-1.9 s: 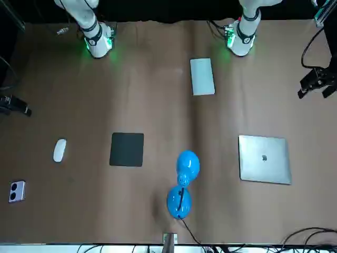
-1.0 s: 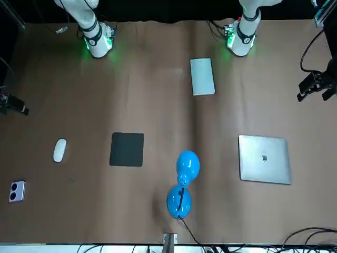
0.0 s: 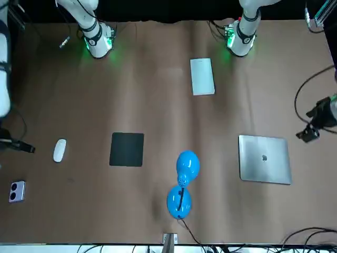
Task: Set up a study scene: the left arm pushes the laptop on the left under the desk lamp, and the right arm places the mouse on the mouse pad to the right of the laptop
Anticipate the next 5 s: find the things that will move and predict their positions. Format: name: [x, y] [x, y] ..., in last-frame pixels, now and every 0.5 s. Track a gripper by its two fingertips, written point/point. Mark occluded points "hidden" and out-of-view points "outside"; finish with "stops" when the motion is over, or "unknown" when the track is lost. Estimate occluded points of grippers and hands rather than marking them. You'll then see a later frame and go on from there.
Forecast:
silver laptop: [264, 160] [264, 160] [264, 160] [264, 160] [262, 160] [260, 160] [255, 160] [243, 157] [232, 156] [222, 155] [212, 152]
left gripper: [34, 151]/[12, 150] [53, 155]/[34, 153] [59, 153]/[43, 151] [61, 152]/[45, 150] [62, 152]/[46, 150] [63, 152]/[48, 151] [63, 152]/[49, 151] [64, 153]/[50, 151] [65, 153]/[54, 151] stops
right gripper: [299, 137]/[308, 115] [303, 164]/[303, 141] [295, 170]/[293, 149] [293, 169]/[291, 149] [290, 169]/[288, 150] [287, 170]/[284, 151] [281, 170]/[278, 151] [268, 169]/[266, 150] [257, 166]/[255, 148] [247, 164]/[244, 145] [236, 163]/[234, 144]

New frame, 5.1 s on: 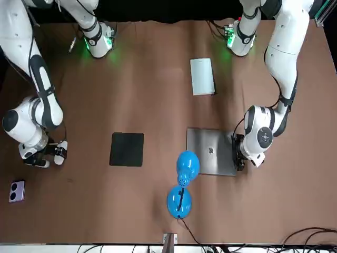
silver laptop: [211, 152] [203, 151] [194, 149] [186, 148] [182, 147] stops
white computer mouse: [61, 153] [78, 153] [103, 148] [117, 147] [127, 145] stops
left gripper: [66, 154]/[55, 152] [84, 154]/[72, 152] [110, 149]/[97, 148] [123, 147]/[112, 146] [132, 145]/[121, 144] [135, 144]/[123, 143] [131, 148]/[117, 146] [114, 154]/[99, 152] [80, 154]/[62, 152] [48, 135]/[28, 136] [35, 122]/[13, 123]
right gripper: [234, 162]/[233, 143] [227, 160]/[226, 142] [219, 158]/[217, 139] [211, 155]/[209, 137] [206, 154]/[205, 136] [205, 154]/[203, 136] [205, 155]/[204, 137] [214, 157]/[216, 138] [234, 157]/[242, 141] [259, 146]/[275, 138] [280, 132]/[301, 129]

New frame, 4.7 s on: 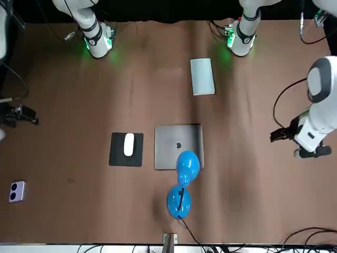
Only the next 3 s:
right gripper: [272, 139]/[291, 134] [288, 127]/[309, 124] [301, 115]/[325, 113] [300, 100]/[325, 99] [298, 90]/[324, 89] [297, 93]/[322, 92] [299, 95]/[324, 95]

